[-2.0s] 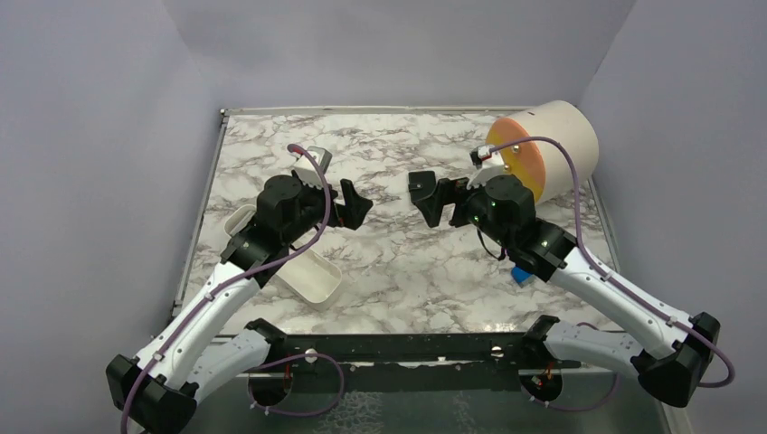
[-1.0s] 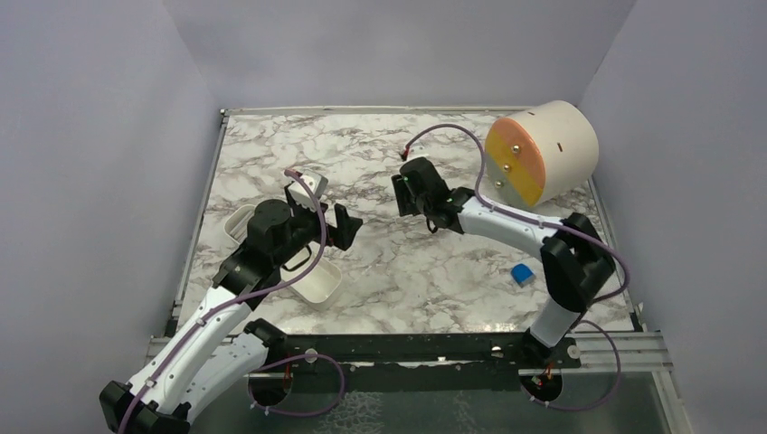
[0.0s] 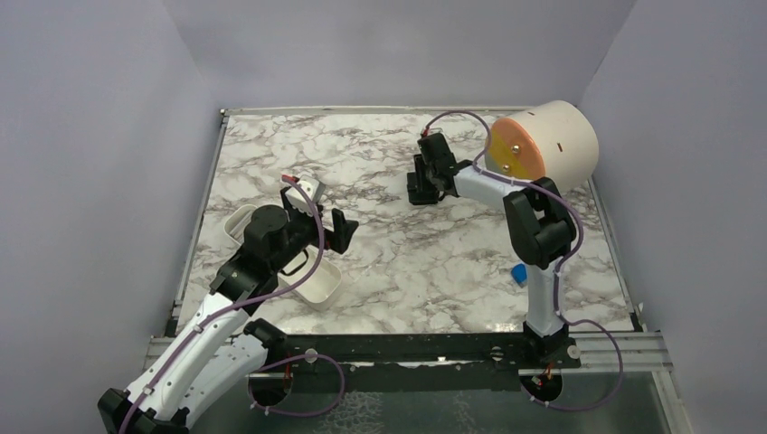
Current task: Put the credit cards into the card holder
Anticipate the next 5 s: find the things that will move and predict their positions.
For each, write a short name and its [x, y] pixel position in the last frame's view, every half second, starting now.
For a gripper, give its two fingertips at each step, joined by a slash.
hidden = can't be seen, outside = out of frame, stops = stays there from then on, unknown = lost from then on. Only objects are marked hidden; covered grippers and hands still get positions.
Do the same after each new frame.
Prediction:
black card holder with blue sleeves: [422, 188] [421, 205] [413, 237] [415, 251] [410, 249] [407, 251] [408, 247] [411, 246] [412, 247] [414, 254] [416, 257]
robot's left gripper: [324, 207]/[356, 221] [324, 207]/[356, 220] [344, 215]/[369, 223] [376, 239]/[389, 243] [393, 254]/[397, 254] [391, 256]/[400, 257] [395, 252]/[410, 253] [396, 244]/[412, 245] [398, 250]/[414, 250] [403, 256]/[411, 256] [404, 255]/[404, 255]
robot's right gripper: [419, 186]/[432, 184] [421, 202]/[432, 201] [412, 234]/[422, 232] [420, 249]/[430, 248] [415, 250]/[424, 249] [417, 249]/[418, 249] [416, 242]/[418, 242] [422, 246]/[423, 246] [421, 245]/[422, 245] [419, 253]/[420, 253] [420, 256]/[421, 256]

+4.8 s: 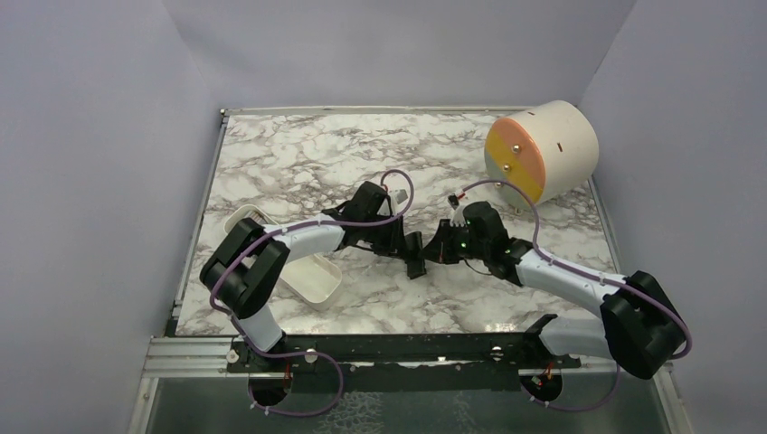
robot's left gripper: [407, 256]/[409, 256] [400, 253]/[400, 253] [402, 249]/[402, 249] [407, 244]/[407, 244] [407, 244]/[407, 244] [398, 241]/[398, 241] [390, 246]/[390, 246] [387, 246]/[397, 247] [389, 252]/[399, 253] [391, 257]/[399, 257] [396, 257]/[402, 257]
robot's right gripper: [419, 255]/[421, 255] [426, 256]/[427, 256] [426, 256]/[442, 256] [414, 257]/[433, 256] [415, 256]/[430, 256] [432, 256]/[438, 256] [440, 258]/[442, 258] [435, 257]/[437, 257] [432, 260]/[435, 260] [432, 264]/[433, 264] [440, 261]/[442, 262]

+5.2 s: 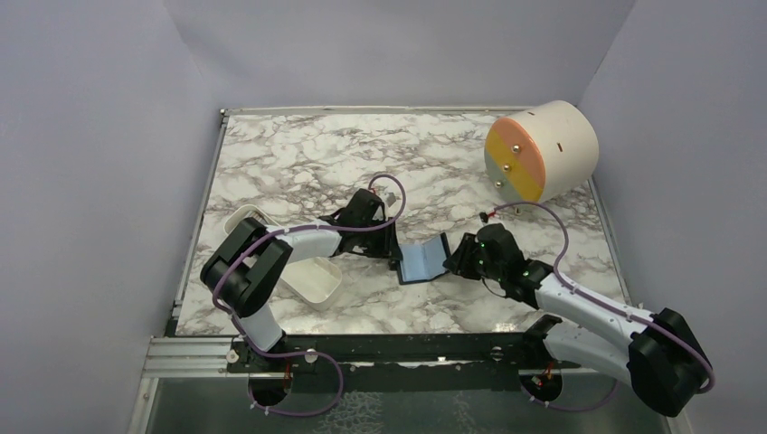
robot's left gripper: [397, 256]/[402, 256] [397, 248]/[408, 248] [410, 248]/[415, 249] [425, 254]/[427, 254] [433, 252]/[436, 252] [425, 244]/[429, 244] [399, 240]/[411, 240] [394, 252]/[405, 253] [397, 255]/[399, 255] [390, 262]/[403, 262] [400, 257]/[400, 257]
robot's right gripper: [445, 263]/[453, 264] [447, 262]/[457, 264] [447, 256]/[459, 258] [438, 246]/[450, 246] [425, 256]/[438, 255] [423, 261]/[438, 260] [422, 263]/[438, 263] [419, 260]/[437, 260] [425, 257]/[444, 257] stops

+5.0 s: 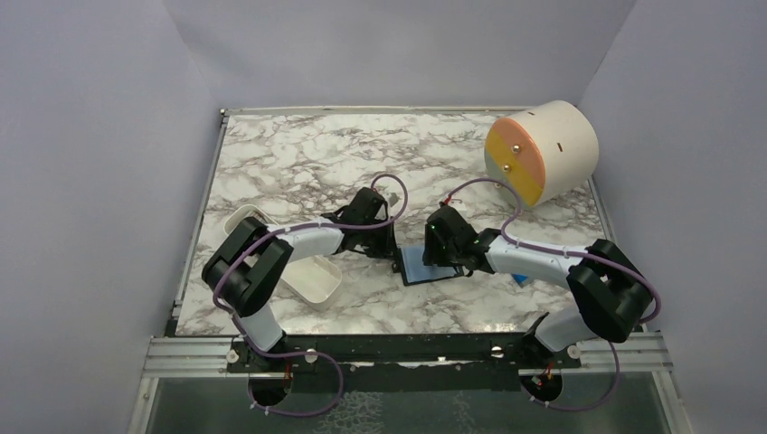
robot's left gripper: [400, 258]/[400, 258] [399, 250]/[399, 250] [402, 245]/[402, 245] [372, 222]/[393, 219] [305, 181]/[339, 182] [248, 179]/[283, 188] [252, 210]/[276, 220] [250, 206]/[273, 214] [254, 199]/[262, 198] [280, 246]/[280, 246] [298, 243]/[298, 243]

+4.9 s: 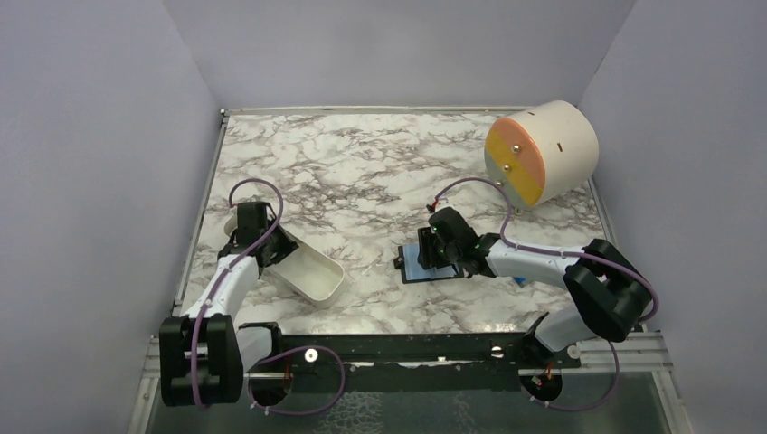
white oblong tray: [285, 255] [290, 249] [294, 247] [294, 247] [294, 247] [291, 246] [287, 243] [279, 240] stops
robot's left gripper: [297, 244]/[297, 244] [301, 236]/[302, 236] [262, 210]/[281, 210] [243, 210]/[264, 215] [243, 219]/[264, 226] [241, 223]/[258, 229] [242, 220]/[251, 224] [249, 222]/[249, 222] [249, 202]/[249, 202] [261, 199]/[261, 199] [292, 203]/[292, 203]
robot's right gripper: [419, 260]/[433, 256] [418, 260]/[433, 256] [419, 260]/[433, 256] [418, 260]/[432, 256] [418, 260]/[432, 256] [418, 260]/[432, 257] [420, 262]/[434, 258] [421, 262]/[435, 259] [421, 263]/[435, 259] [418, 259]/[432, 255] [385, 240]/[398, 236]

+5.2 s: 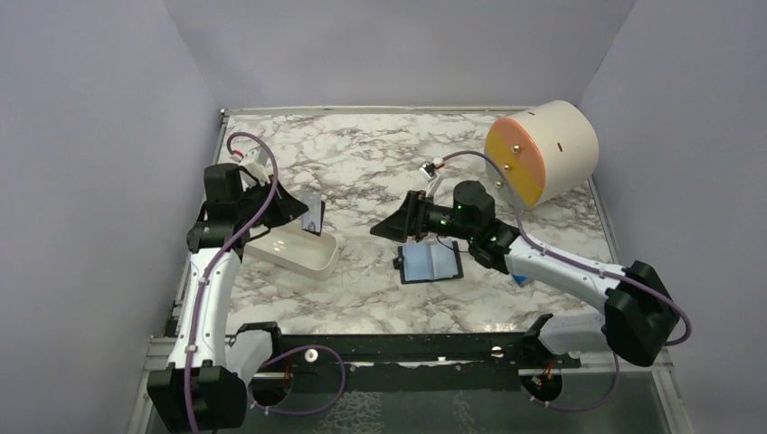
silver credit card: [310, 212] [332, 221] [334, 217] [336, 218] [339, 221] [343, 223] [345, 224] [347, 226] [346, 224] [347, 222] [357, 225]
black credit card: [314, 216] [336, 224] [338, 221] [340, 222] [343, 225] [347, 226] [348, 228] [351, 231] [357, 236] [371, 238] [403, 231]
robot's left gripper: [306, 206]/[306, 206] [327, 214]/[327, 214] [328, 210]/[328, 210] [329, 209]/[329, 209] [332, 215]/[332, 215] [334, 216]/[335, 216] [336, 216]/[336, 216] [339, 218]/[339, 218] [340, 218]/[340, 218] [339, 216]/[339, 216] [357, 221]/[357, 221]
robot's right gripper: [371, 230]/[381, 228] [344, 216]/[350, 218] [342, 219]/[349, 223] [342, 218]/[345, 221] [349, 225]/[349, 226] [352, 227]/[352, 228] [354, 229]/[354, 230] [357, 234]/[357, 234] [363, 237]/[363, 238] [375, 240]/[375, 240] [417, 231]/[418, 231]

